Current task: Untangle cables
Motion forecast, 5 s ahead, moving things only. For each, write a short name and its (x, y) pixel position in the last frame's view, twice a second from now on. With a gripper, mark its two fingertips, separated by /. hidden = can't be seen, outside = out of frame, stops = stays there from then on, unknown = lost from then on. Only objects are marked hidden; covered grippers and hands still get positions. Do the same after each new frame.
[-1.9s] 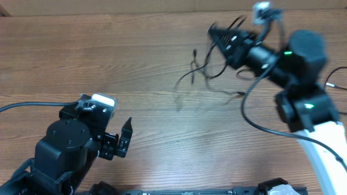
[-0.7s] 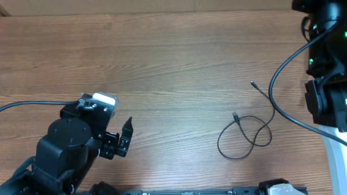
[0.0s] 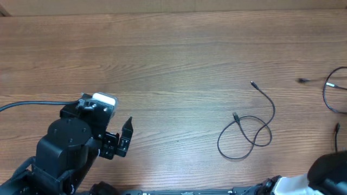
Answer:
thin black looped cable: (250, 126) (250, 126) (250, 126) (250, 126) (250, 126) (250, 126) (248, 105) (261, 88) (295, 89) (322, 90) (318, 94)
black USB cable: (325, 81) (332, 97) stops
robot's right gripper: outside outside (295, 70)/(309, 94) (287, 76)/(307, 101) (239, 126)/(257, 147) (231, 141)/(247, 162) (235, 140)/(235, 140) (272, 24)/(272, 24) outside outside (305, 51)/(325, 67)

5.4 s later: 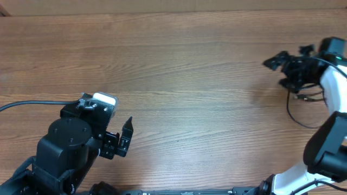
robot's left gripper: (93, 105)/(131, 119) (93, 105)/(131, 119) (93, 105)/(131, 119) (93, 105)/(131, 119) (93, 105)/(131, 119) (116, 99)/(147, 109) (106, 99)/(137, 108) (93, 102)/(126, 107) (90, 114)/(120, 114) stops
robot's right gripper: (263, 65)/(277, 81) (199, 91)/(224, 95) (193, 84)/(222, 86) stops

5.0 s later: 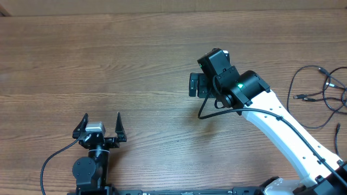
robot's right gripper: (194, 84)/(222, 85) (194, 84)/(222, 85) (212, 82)/(240, 86) (241, 78)/(267, 87) (253, 87)/(275, 95) (259, 97)/(280, 103) (265, 104)/(286, 112) (242, 112)/(272, 106) (247, 110)/(277, 107) stops

